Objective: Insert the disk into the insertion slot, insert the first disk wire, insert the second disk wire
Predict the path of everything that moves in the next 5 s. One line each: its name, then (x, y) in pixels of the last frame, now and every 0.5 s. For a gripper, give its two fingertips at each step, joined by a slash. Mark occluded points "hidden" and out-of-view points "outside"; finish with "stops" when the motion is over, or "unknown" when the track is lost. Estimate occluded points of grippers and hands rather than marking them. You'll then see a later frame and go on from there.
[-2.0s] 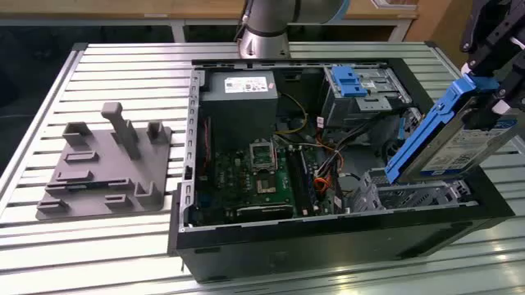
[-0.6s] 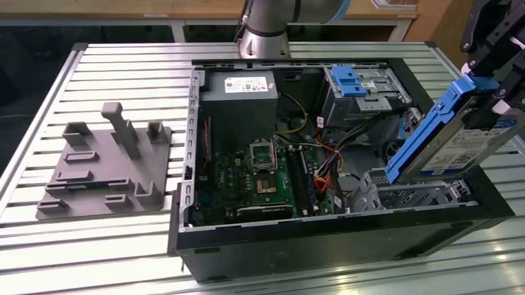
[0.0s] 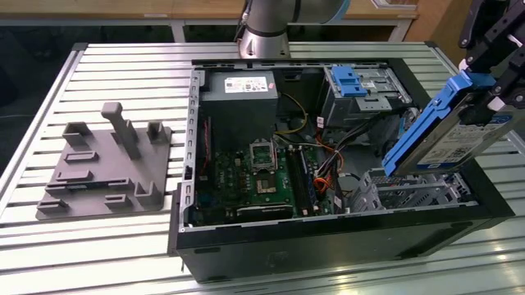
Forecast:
gripper: (454, 99)/(469, 118) (451, 94)/(465, 114) (450, 93)/(463, 112) (450, 93)/(463, 112) (450, 92)/(464, 112) (451, 93)/(465, 112) (451, 93)/(465, 112) (449, 93)/(463, 112) (447, 95)/(461, 114) (446, 97)/(459, 116) (445, 100)/(458, 119)

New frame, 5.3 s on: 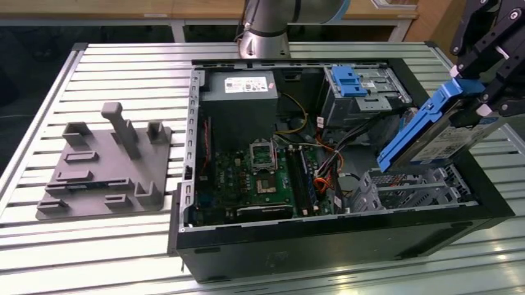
hard disk in blue caddy: (447, 127) (447, 129) (446, 130) (446, 132) (445, 133) (445, 134) (445, 137) (443, 139) (441, 140) stops
gripper: (445, 102)/(458, 121) (444, 105)/(457, 124) (442, 107)/(455, 127) (442, 108)/(455, 127) (442, 109)/(455, 128) (442, 111)/(455, 130) (443, 114)/(455, 133) (441, 116)/(454, 135) (439, 117)/(451, 136) (438, 118)/(450, 137) (436, 120)/(448, 139)

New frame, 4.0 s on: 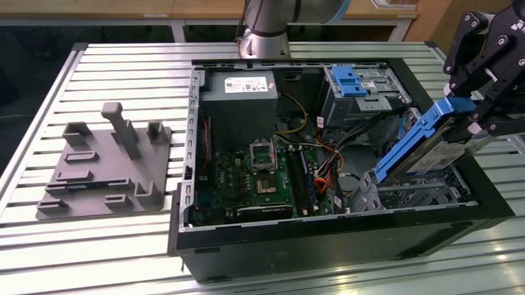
gripper: (439, 117)/(451, 136) (438, 118)/(450, 137) (436, 120)/(448, 139) (434, 121)/(446, 140) (433, 120)/(444, 139) (431, 122)/(442, 141) (430, 123)/(441, 141) (433, 119)/(445, 137) (434, 119)/(446, 137) (433, 120)/(444, 139) (432, 123)/(442, 141)

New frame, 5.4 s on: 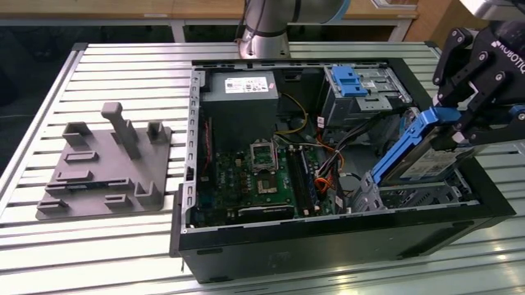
hard disk in blue caddy: (431, 146) (429, 150) (423, 157) (417, 166) (403, 185) (397, 193) stops
gripper: (429, 126)/(439, 145) (426, 131)/(435, 149) (422, 136)/(431, 154) (419, 141)/(428, 159) (417, 136)/(430, 163) (417, 136)/(430, 163) (417, 136)/(430, 163) (417, 136)/(430, 163) (419, 138)/(433, 165) (421, 144)/(437, 170) (421, 143)/(437, 168)

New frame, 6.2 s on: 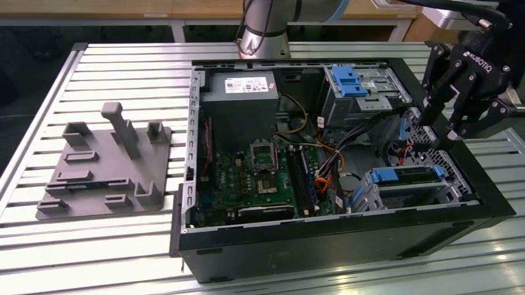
gripper: (423, 126)/(438, 147) (432, 126)/(448, 146) (429, 128)/(443, 147) (428, 133)/(437, 145) (425, 134)/(432, 146) (422, 135)/(429, 147) (419, 136)/(426, 148) stops

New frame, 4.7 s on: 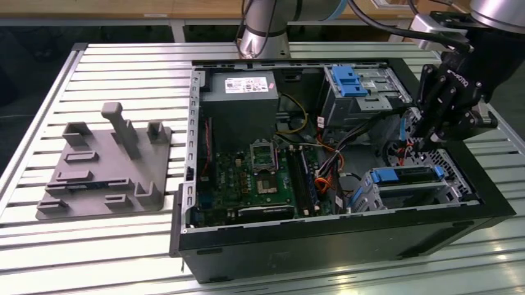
gripper: (417, 138)/(424, 150) (417, 139)/(424, 150) (417, 139)/(424, 151) (418, 143)/(421, 148) (418, 145)/(420, 148) (419, 145)/(421, 148) (420, 145)/(422, 148) (423, 149)/(425, 152) (425, 152)/(427, 156) stops

